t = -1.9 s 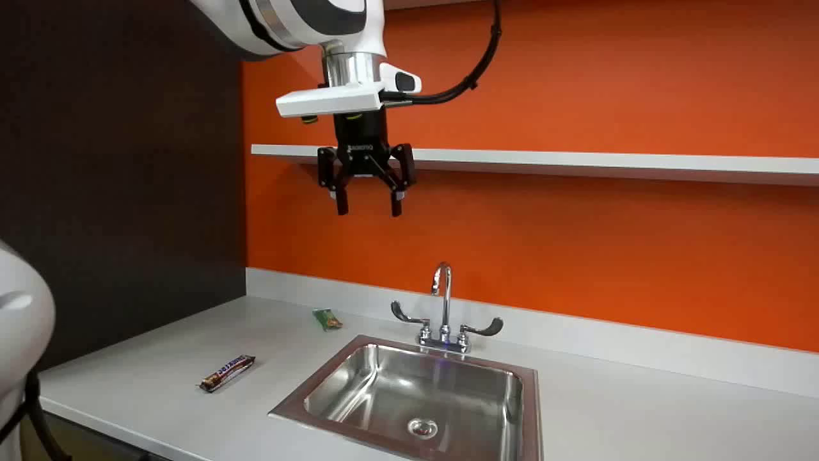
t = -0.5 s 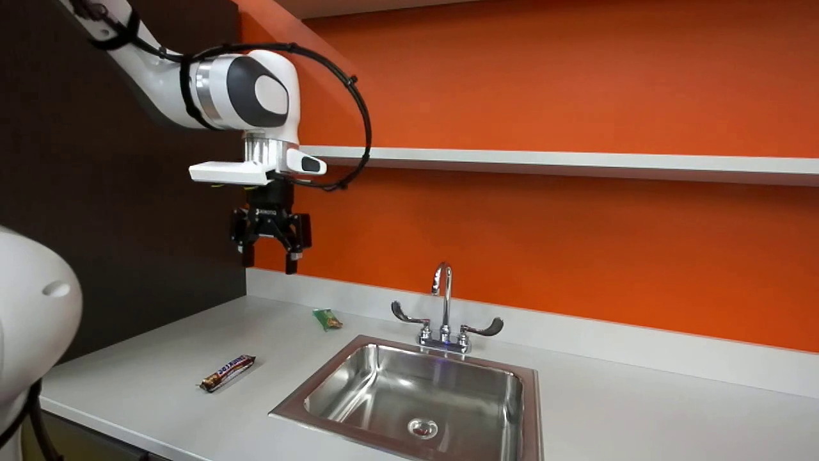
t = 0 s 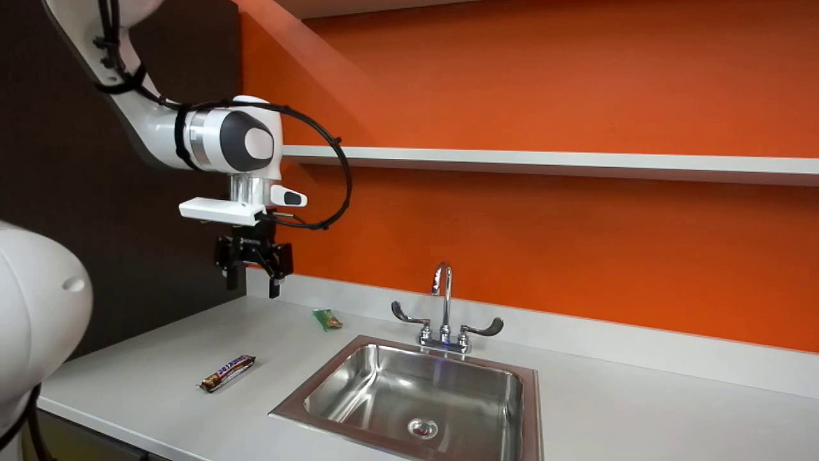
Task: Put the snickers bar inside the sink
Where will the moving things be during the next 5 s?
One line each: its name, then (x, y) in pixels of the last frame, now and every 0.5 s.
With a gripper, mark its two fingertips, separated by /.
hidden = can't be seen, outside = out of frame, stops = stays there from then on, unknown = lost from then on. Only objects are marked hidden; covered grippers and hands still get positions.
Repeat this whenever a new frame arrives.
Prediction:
gripper: (276, 296)/(235, 290) (268, 315)/(228, 310) (260, 336)/(221, 331) (244, 354)/(206, 349) (244, 361)/(208, 355) (245, 366)/(211, 359) (245, 369)/(211, 362) (249, 371)/(216, 364) (251, 372)/(219, 365) (244, 377)/(228, 373) (241, 375)/(235, 374)

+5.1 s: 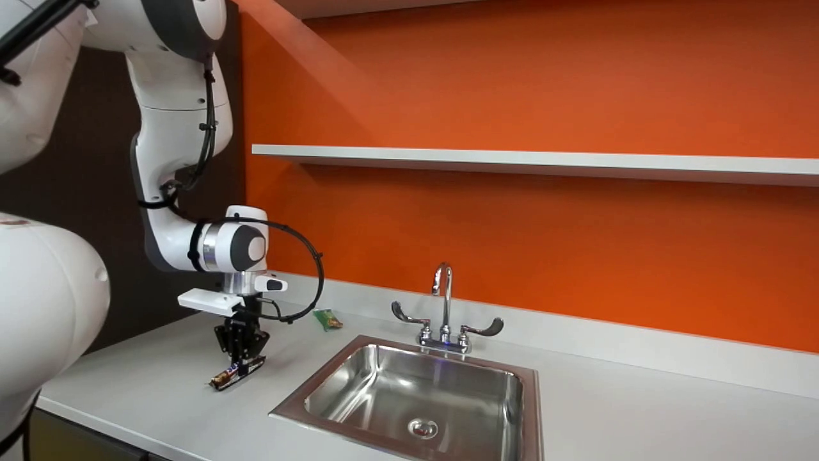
Snickers bar: (238, 373) (272, 341) (320, 323) (366, 328) (382, 349) (385, 373) (388, 395) (388, 407) (388, 418) (394, 421) (399, 425)
gripper: (244, 374)/(238, 372) (277, 343)/(271, 342) (327, 322)/(322, 320) (376, 329)/(370, 327) (387, 352)/(382, 350) (387, 376)/(381, 374) (393, 399)/(388, 396) (394, 415)/(389, 411) (393, 423)/(388, 419) (398, 424)/(384, 415) (409, 405)/(383, 389)

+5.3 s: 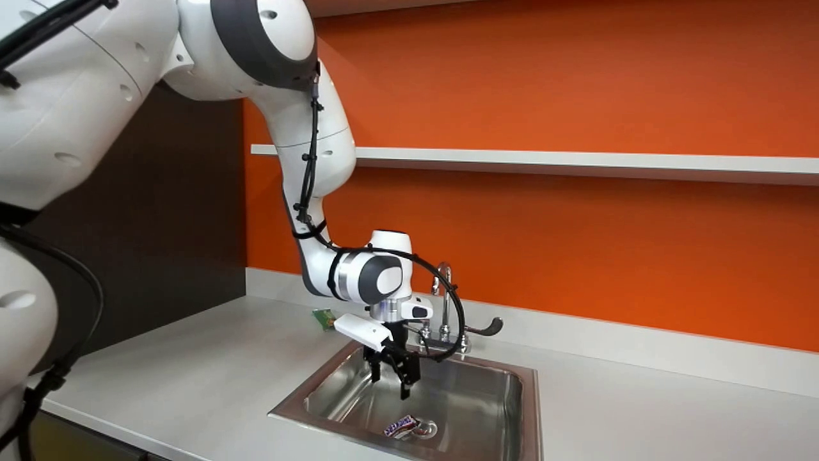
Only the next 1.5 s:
gripper: (406, 398)/(377, 383) (381, 390)/(346, 379) (357, 372)/(316, 366) (349, 353)/(305, 350)

